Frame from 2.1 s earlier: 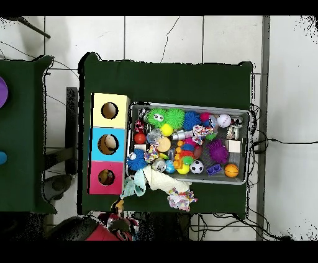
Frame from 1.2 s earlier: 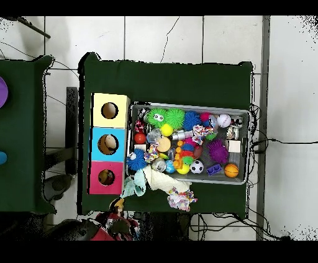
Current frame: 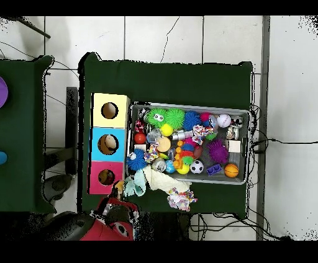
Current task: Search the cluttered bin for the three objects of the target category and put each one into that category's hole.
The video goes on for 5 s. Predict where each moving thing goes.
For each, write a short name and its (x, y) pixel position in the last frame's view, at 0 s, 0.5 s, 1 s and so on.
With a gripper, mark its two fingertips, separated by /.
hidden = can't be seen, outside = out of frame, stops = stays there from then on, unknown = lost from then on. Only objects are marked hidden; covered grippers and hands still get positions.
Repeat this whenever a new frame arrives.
small tan plush dog: (119, 187) (125, 184) (132, 183) (137, 185) (137, 189) (131, 186) (124, 173) (112, 172) (105, 173) (105, 173) (102, 175)
gripper: (120, 190)/(122, 191) (124, 187)/(126, 187) (130, 184)/(132, 185) (136, 186)/(138, 187) (138, 190)/(139, 190) (133, 190)/(134, 190) (125, 175)/(126, 176) (112, 173)/(114, 173) (107, 174)/(108, 175) (106, 175)/(108, 175) (104, 176)/(106, 176)

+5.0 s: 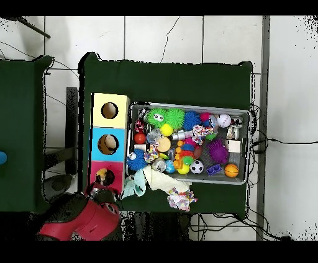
gripper: (103, 177)/(105, 177) (104, 176)/(105, 176) (105, 176)/(107, 177) (109, 177)/(110, 178) (103, 176)/(113, 178) (102, 178)/(112, 180) (104, 190)/(115, 192) (107, 194)/(117, 196) (115, 194)/(115, 194) (115, 193)/(115, 193) (107, 193)/(107, 193)

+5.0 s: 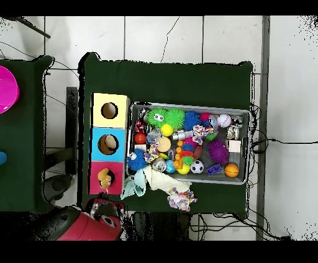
gripper: (107, 193)/(107, 193) (104, 190)/(104, 190) (108, 187)/(108, 187) (110, 186)/(110, 186) (108, 185)/(108, 185) (107, 185)/(107, 185) (107, 185)/(107, 185) (110, 183)/(110, 183) (116, 177)/(116, 177) stops

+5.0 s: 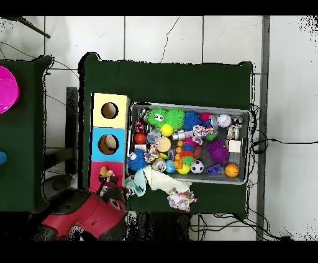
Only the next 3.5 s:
gripper: (116, 177)/(116, 177) (116, 176)/(116, 176) (116, 176)/(116, 176) (116, 177)/(116, 177) (118, 181)/(118, 181) (110, 196)/(110, 196) (107, 193)/(107, 193) (111, 188)/(111, 188)

